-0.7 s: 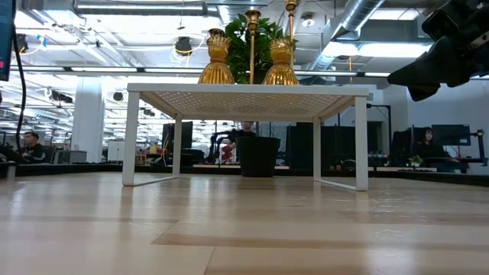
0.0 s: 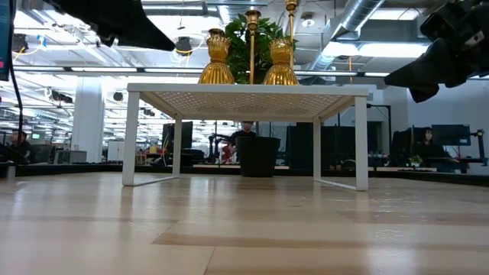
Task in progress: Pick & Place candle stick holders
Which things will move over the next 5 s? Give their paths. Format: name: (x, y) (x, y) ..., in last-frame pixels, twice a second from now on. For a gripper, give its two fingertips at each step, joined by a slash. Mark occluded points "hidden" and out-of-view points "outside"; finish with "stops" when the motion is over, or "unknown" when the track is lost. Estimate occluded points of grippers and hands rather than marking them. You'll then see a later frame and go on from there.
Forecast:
short ribbed gold candlestick holder: (217, 62) (217, 62) (217, 62) (217, 62) (218, 62) (225, 62) stops
robot's left gripper: (173, 43)/(173, 43) (190, 57)/(190, 57) (192, 57)/(193, 56) (193, 56)/(193, 56) (194, 57)/(194, 57) (205, 76)/(205, 76) (202, 59)/(202, 59) outside outside outside (172, 14)/(172, 14)
robot's right gripper: (384, 81)/(384, 81) (384, 80)/(384, 80) (384, 81)/(384, 81) (384, 81)/(384, 81) (384, 81)/(384, 81) (384, 81)/(384, 81) (386, 85)/(386, 85) (384, 78)/(384, 78) outside (398, 1)/(398, 1) (404, 9)/(404, 9)

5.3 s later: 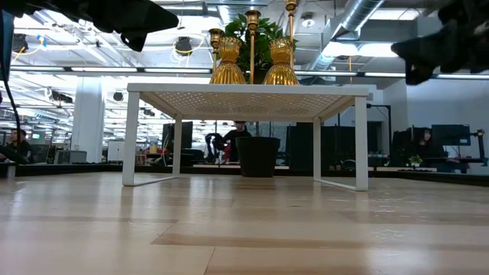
robot's left gripper: (173, 13)/(172, 13) (173, 12)/(173, 12) (189, 28)/(189, 28) (154, 18)/(154, 18) (128, 10)/(128, 10) (115, 63)/(115, 63) (107, 67)/(107, 67) stops
robot's right gripper: (391, 47)/(391, 47) (388, 64)/(388, 64) stops

